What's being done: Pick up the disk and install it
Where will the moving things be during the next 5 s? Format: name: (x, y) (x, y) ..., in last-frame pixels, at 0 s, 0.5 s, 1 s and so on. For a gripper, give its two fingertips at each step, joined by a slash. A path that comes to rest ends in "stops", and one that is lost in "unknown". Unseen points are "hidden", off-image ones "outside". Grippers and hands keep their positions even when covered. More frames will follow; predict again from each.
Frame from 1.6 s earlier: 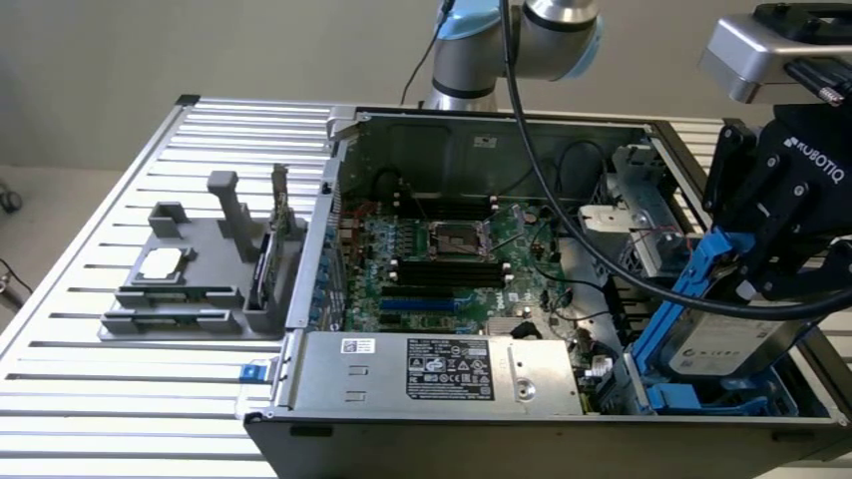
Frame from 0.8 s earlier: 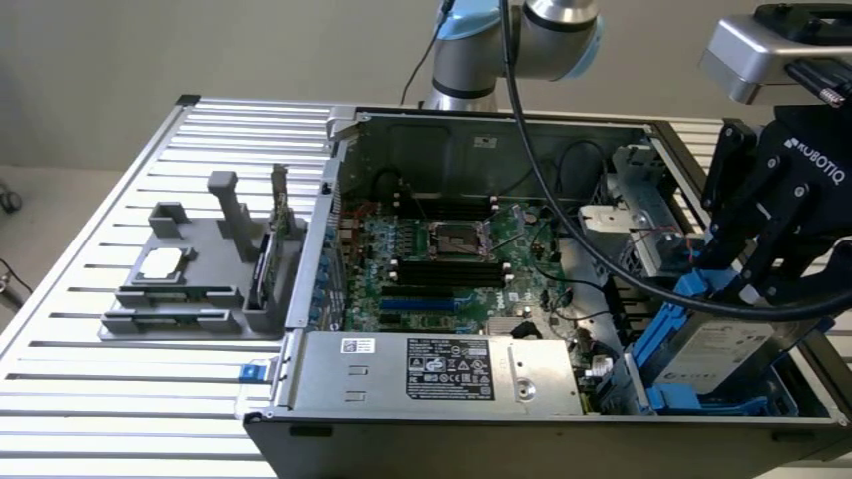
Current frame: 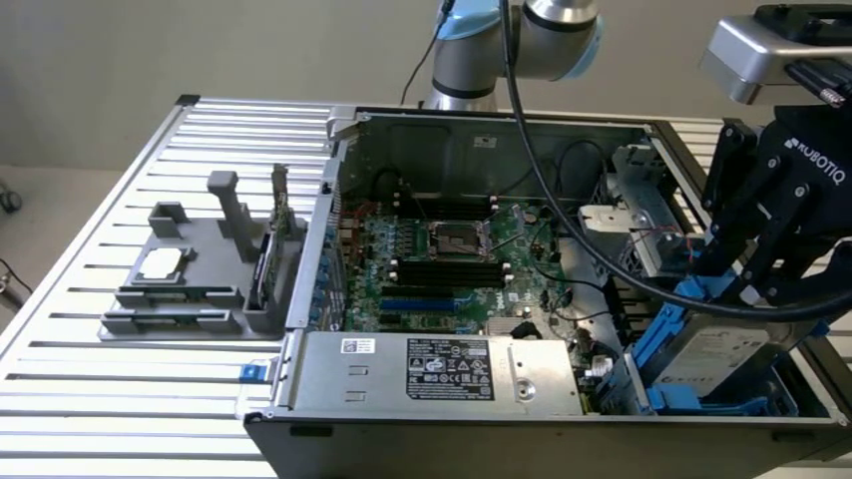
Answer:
hard disk in blue caddy: (707, 345) (699, 358) (691, 370) (682, 383) (678, 391) stops
gripper: (695, 289)/(713, 322) (695, 290)/(713, 323) (695, 291)/(714, 324) (698, 289)/(716, 322) (708, 288)/(727, 321) (719, 288)/(739, 321) (729, 287)/(750, 320) (730, 287)/(750, 320) (730, 287)/(750, 320) (730, 287)/(750, 320) (745, 286)/(766, 318)

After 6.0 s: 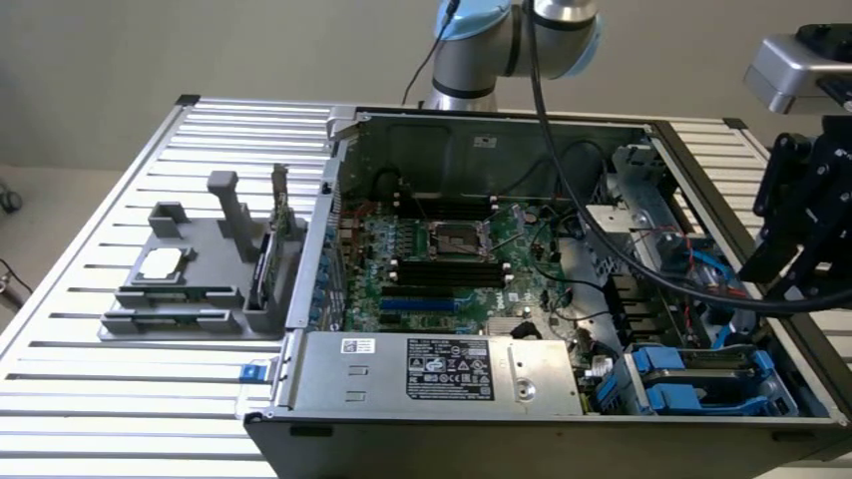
gripper: (742, 291)/(757, 322) (739, 293)/(750, 325) (736, 296)/(743, 327) (733, 299)/(736, 328) (730, 302)/(729, 330) (730, 304)/(726, 331) (732, 304)/(727, 330) stops

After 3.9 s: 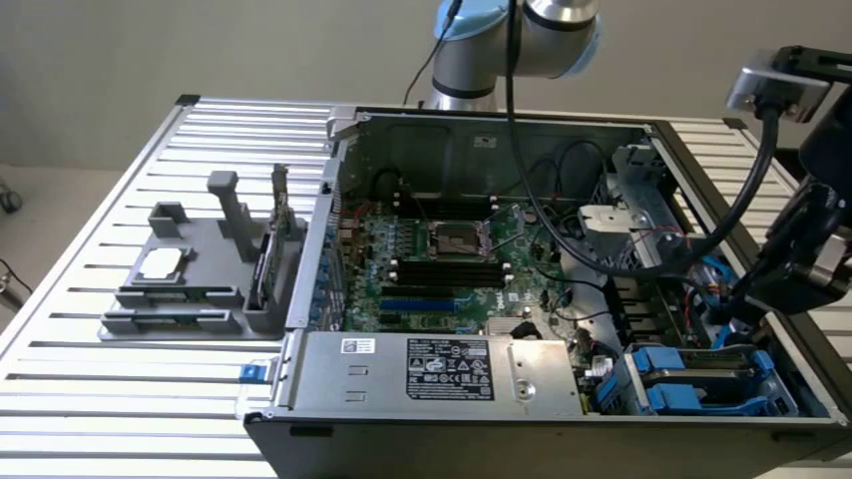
gripper: (735, 307)/(729, 324) (735, 308)/(729, 323) (735, 308)/(727, 323) (736, 309)/(726, 323) (738, 309)/(727, 322) (750, 309)/(739, 321) (756, 309)/(745, 321) (755, 312)/(741, 322) (753, 314)/(738, 323) stops

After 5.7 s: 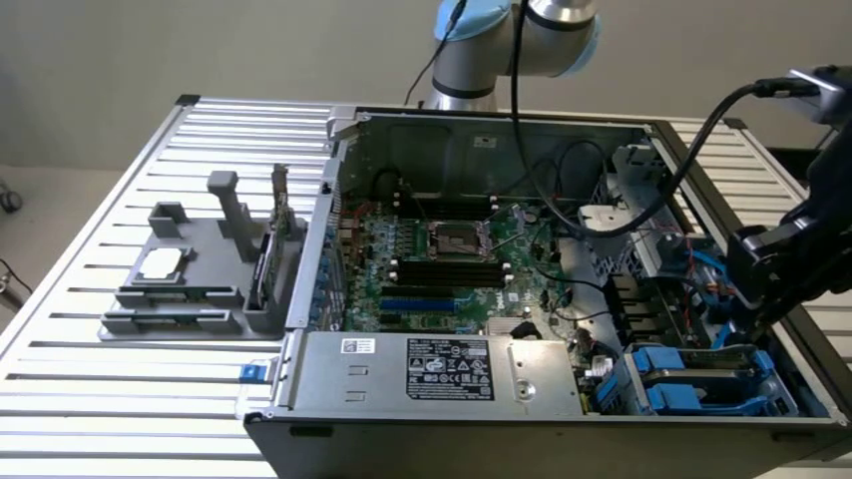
gripper: (748, 322)/(727, 325) (747, 324)/(725, 325) (747, 325)/(724, 324) (747, 325)/(723, 323) (746, 326)/(722, 321) (746, 327)/(722, 320) (747, 327)/(722, 319) (747, 328)/(722, 319) (751, 328)/(725, 318) (757, 330)/(732, 320) (763, 338)/(738, 328)

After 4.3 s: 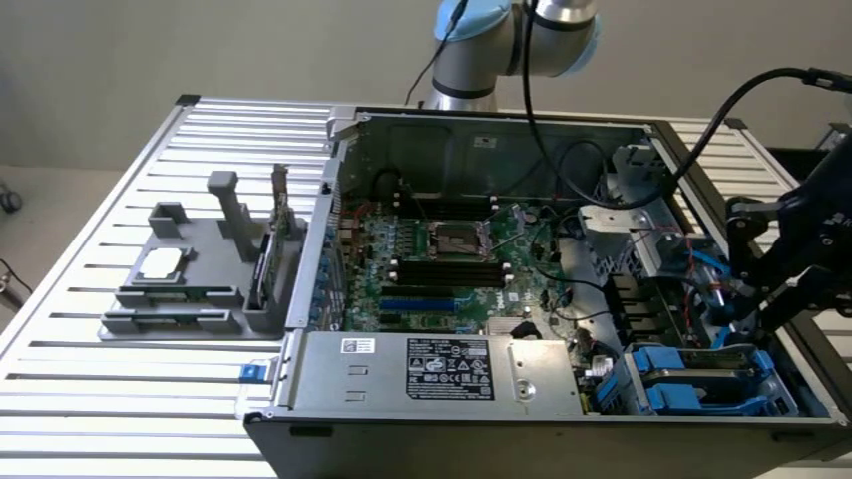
gripper: (754, 328)/(729, 319) (762, 335)/(737, 325) (764, 341)/(739, 331) (764, 343)/(738, 331) (763, 346)/(738, 333) (763, 350)/(738, 336) (760, 353)/(735, 339) (757, 354)/(733, 340) (755, 354)/(731, 340) (752, 352)/(728, 338) (750, 349)/(726, 335)

